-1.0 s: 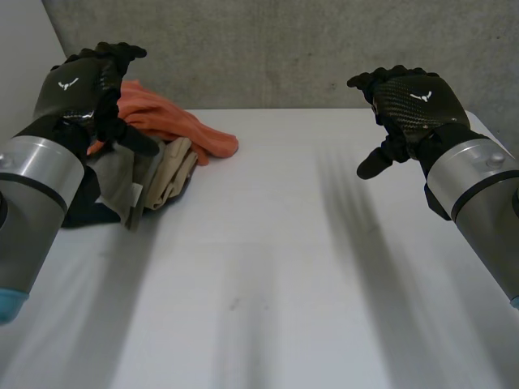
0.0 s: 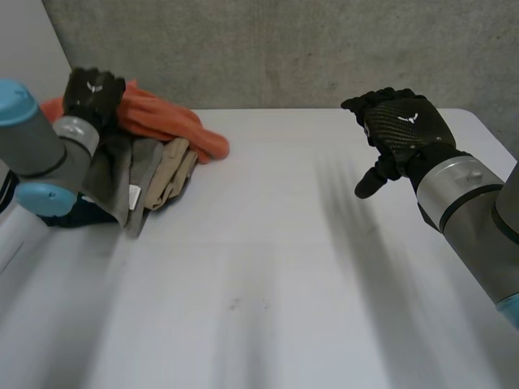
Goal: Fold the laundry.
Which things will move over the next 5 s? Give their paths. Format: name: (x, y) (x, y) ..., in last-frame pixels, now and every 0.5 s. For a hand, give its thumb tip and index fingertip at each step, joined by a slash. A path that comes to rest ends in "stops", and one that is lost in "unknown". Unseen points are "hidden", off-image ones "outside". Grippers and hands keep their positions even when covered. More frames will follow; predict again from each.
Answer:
orange towel: (135, 120) (229, 142) (276, 225) (272, 223) (331, 229) (326, 232) (326, 230) (333, 224) (343, 205) (292, 93) (277, 147)
gray garment: (110, 162) (114, 154) (114, 150) (114, 150) (114, 148) (75, 122) (44, 124) (42, 135) stops
tan garment: (161, 171) (159, 171) (157, 171) (157, 171) (161, 169) (123, 148) (126, 151) (127, 160) (127, 161) (126, 162) (125, 164)
green garment: hidden hidden hidden (138, 142) (136, 142) (118, 136) (107, 135) (101, 138) stops
left robot hand: (114, 123)/(123, 83) (259, 144)/(272, 96) (217, 160)/(233, 76) (161, 209)/(184, 152) (172, 211)/(194, 154) (117, 168)/(118, 132) (138, 166)/(150, 124) (257, 226)/(287, 163) (264, 185)/(284, 138) (231, 106)/(247, 52) (219, 182)/(243, 118)
right robot hand: (358, 194)/(343, 105) (364, 187)/(350, 99) (363, 233)/(339, 156) (314, 269)/(292, 224) (436, 241)/(418, 203) (427, 250)/(410, 211) (423, 247)/(402, 203) (411, 216)/(387, 168) (396, 166)/(379, 129) (407, 95)/(395, 54) (400, 170)/(384, 130)

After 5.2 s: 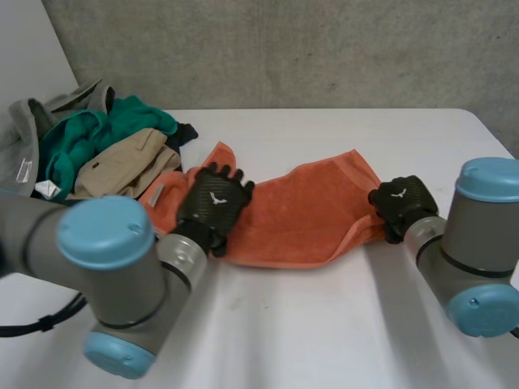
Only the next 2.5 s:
orange towel: (280, 212) (289, 213) (289, 214) (299, 215) (319, 202) (328, 139)
left robot hand: (220, 253)/(251, 186) (154, 242)/(182, 185) (152, 232)/(175, 195) (148, 208)/(166, 177) (128, 165)/(146, 127) (154, 79)/(164, 47)
right robot hand: (392, 238)/(373, 201) (418, 239)/(400, 200) (417, 242)/(399, 204) (440, 234)/(416, 194) (484, 190)/(451, 148) (472, 92)/(456, 55)

